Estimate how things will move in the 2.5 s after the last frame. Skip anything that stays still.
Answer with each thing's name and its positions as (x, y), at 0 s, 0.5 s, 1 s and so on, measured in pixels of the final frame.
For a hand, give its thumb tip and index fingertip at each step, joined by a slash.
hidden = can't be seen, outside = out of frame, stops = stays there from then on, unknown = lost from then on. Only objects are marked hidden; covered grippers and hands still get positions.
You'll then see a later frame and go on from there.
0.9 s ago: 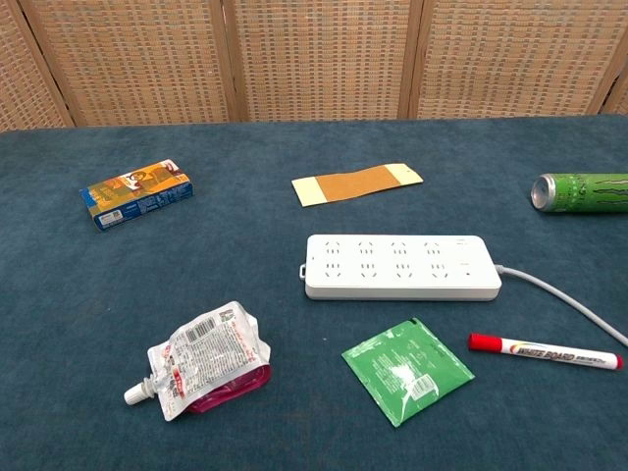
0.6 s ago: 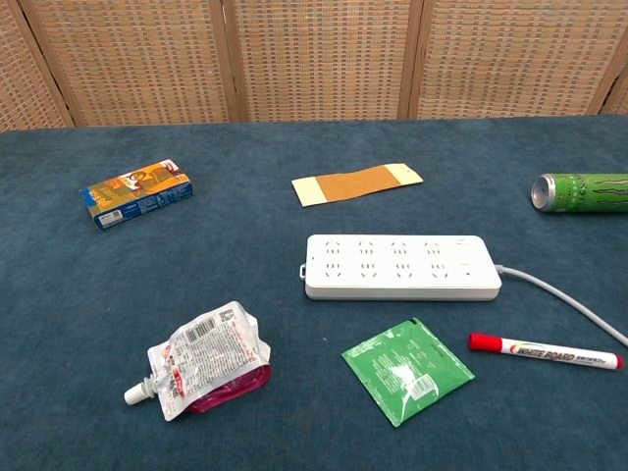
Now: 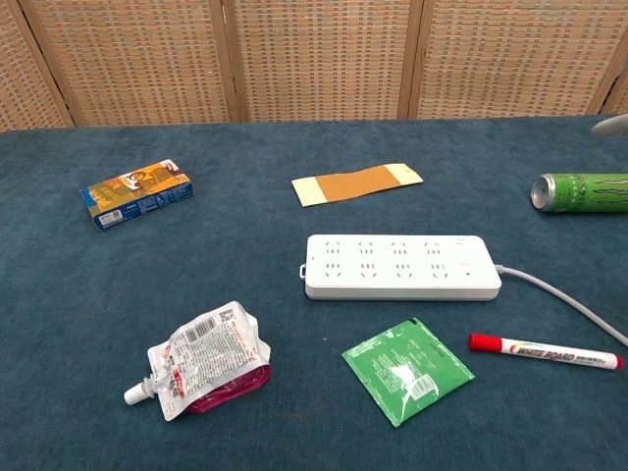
five-fingered robot hand: (626, 162)/(595, 131) (540, 225)/(490, 226) (518, 246)/(473, 248) (513, 252)/(469, 255) (505, 242)/(462, 246) (498, 222)/(455, 226)

